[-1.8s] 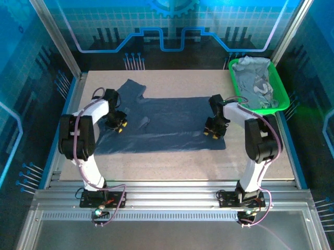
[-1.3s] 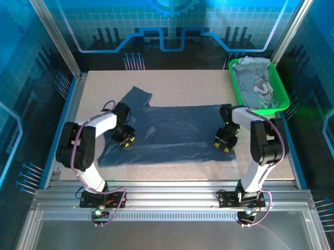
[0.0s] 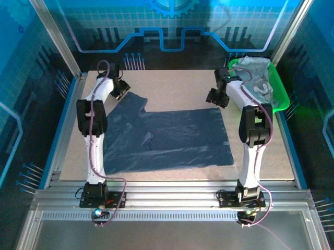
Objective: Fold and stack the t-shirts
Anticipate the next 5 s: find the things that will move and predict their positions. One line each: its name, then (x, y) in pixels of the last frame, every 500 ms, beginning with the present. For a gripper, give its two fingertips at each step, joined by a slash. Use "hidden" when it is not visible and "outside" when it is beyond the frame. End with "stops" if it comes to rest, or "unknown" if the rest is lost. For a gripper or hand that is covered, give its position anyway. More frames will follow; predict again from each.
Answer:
dark blue t-shirt: (162, 138) (162, 138) (162, 138) (162, 138) (162, 137) (162, 135) (162, 134) (164, 137) (165, 143) (165, 145) (165, 146)
robot's left gripper: (112, 93)/(119, 88) (117, 90)/(123, 87) (119, 92)/(121, 91) (121, 92)/(121, 92) (121, 82)/(122, 82) (123, 81)/(123, 81) (120, 86)/(121, 86) (112, 99)/(112, 99) (102, 128)/(102, 128) (99, 131)/(99, 131) (96, 132)/(96, 132)
robot's right gripper: (212, 101)/(220, 105) (212, 101)/(220, 105) (212, 103)/(221, 107) (214, 100)/(223, 104) (218, 106)/(225, 109) (221, 108)/(222, 108) (222, 105)/(222, 105) (223, 108)/(224, 108) (229, 125)/(229, 125) (231, 130)/(231, 130) (234, 128)/(234, 129)

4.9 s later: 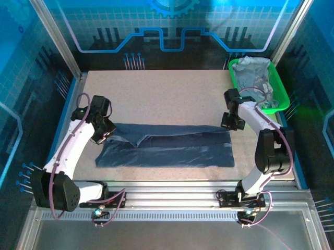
robot's left gripper: (96, 132)/(96, 132) (96, 147)/(96, 147) (96, 143)/(96, 143) (98, 153)/(99, 153) (100, 152)/(100, 152) (99, 152)/(100, 152) (99, 154)/(103, 151) (96, 133)/(99, 130) (97, 136)/(102, 133) (98, 141)/(102, 139) (101, 139)/(102, 139)
robot's right gripper: (234, 128)/(234, 128) (234, 139)/(234, 139) (234, 136)/(234, 136) (233, 141)/(235, 141) (234, 137)/(238, 138) (231, 147)/(232, 147) (225, 137)/(228, 138) (199, 135)/(202, 135) (193, 134)/(196, 135) stops

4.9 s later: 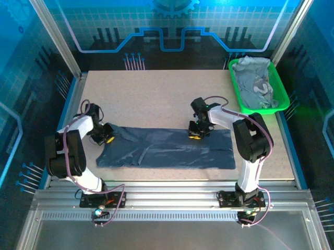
dark blue t-shirt: (166, 148) (166, 148) (165, 148) (166, 148) (166, 148) (166, 147) (166, 147) (169, 137) (170, 130) (173, 128) (178, 126)
robot's left gripper: (101, 139)/(102, 139) (100, 138)/(100, 138) (99, 145)/(99, 145) (96, 140)/(96, 140) (95, 132)/(96, 132) (93, 134)/(98, 132) (106, 135)/(109, 133) (121, 122)/(123, 120) (139, 86)/(143, 82) (124, 108)/(127, 104) (129, 107)/(131, 103)
robot's right gripper: (193, 136)/(196, 136) (192, 133)/(195, 134) (192, 132)/(194, 133) (192, 132)/(194, 133) (192, 132)/(194, 133) (192, 132)/(195, 133) (198, 133)/(201, 134) (207, 133)/(209, 134) (199, 134)/(201, 135) (190, 116)/(194, 117) (184, 116)/(187, 117)

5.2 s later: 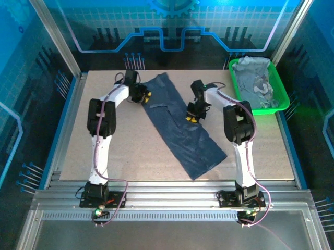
dark blue t-shirt: (180, 126) (177, 126) (177, 126) (177, 126) (177, 126) (177, 126) (177, 126) (177, 124) (177, 119) (177, 110) (176, 108)
robot's left gripper: (140, 96)/(142, 93) (157, 85)/(160, 80) (149, 107)/(153, 103) (152, 170)/(160, 169) (154, 170)/(158, 170) (156, 168)/(156, 168) (156, 168)/(156, 168) (152, 168)/(152, 168) (151, 156)/(152, 156) (153, 118)/(153, 118) (151, 107)/(156, 104)
robot's right gripper: (191, 119)/(194, 121) (186, 122)/(190, 125) (199, 128)/(204, 132) (206, 165)/(214, 168) (206, 166)/(214, 169) (199, 167)/(207, 170) (201, 170)/(202, 171) (199, 175)/(199, 175) (197, 164)/(198, 164) (195, 126)/(195, 126) (189, 110)/(196, 113)

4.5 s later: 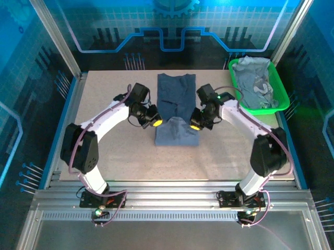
dark blue t-shirt: (177, 110) (176, 108) (176, 108) (176, 108) (175, 111) (171, 121) (169, 131) (168, 131) (167, 125) (166, 121) (166, 121)
robot's left gripper: (153, 118)/(153, 118) (151, 107)/(156, 104) (143, 138)/(151, 133) (150, 135)/(155, 131) (154, 132)/(154, 132) (148, 147)/(148, 147) (143, 149)/(143, 149) (143, 128)/(143, 128) (145, 106)/(145, 106) (140, 104)/(146, 98) (147, 119)/(152, 114)
robot's right gripper: (195, 126)/(195, 126) (189, 109)/(196, 113) (198, 129)/(207, 134) (194, 136)/(200, 141) (197, 138)/(197, 138) (195, 149)/(195, 149) (196, 152)/(196, 152) (190, 127)/(190, 127) (185, 106)/(185, 106) (188, 101)/(195, 107) (180, 128)/(183, 130)

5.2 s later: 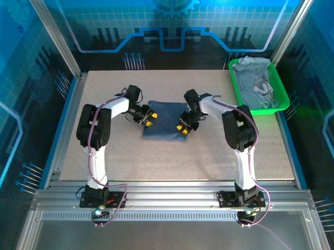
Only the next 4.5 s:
dark blue t-shirt: (165, 121) (165, 121) (165, 121) (156, 122) (151, 121) (138, 109) (120, 95) (114, 86) stops
robot's left gripper: (144, 121)/(149, 116) (142, 119)/(148, 113) (161, 136)/(164, 126) (155, 138)/(158, 128) (152, 132)/(152, 127) (127, 122)/(126, 119) (106, 110)/(106, 107) (107, 100)/(106, 94) (114, 89)/(113, 84) (118, 94)/(118, 89)
robot's right gripper: (181, 129)/(184, 132) (183, 116)/(188, 120) (182, 113)/(186, 116) (169, 117)/(173, 120) (173, 107)/(178, 110) (185, 112)/(189, 116) (189, 118)/(194, 121) stops

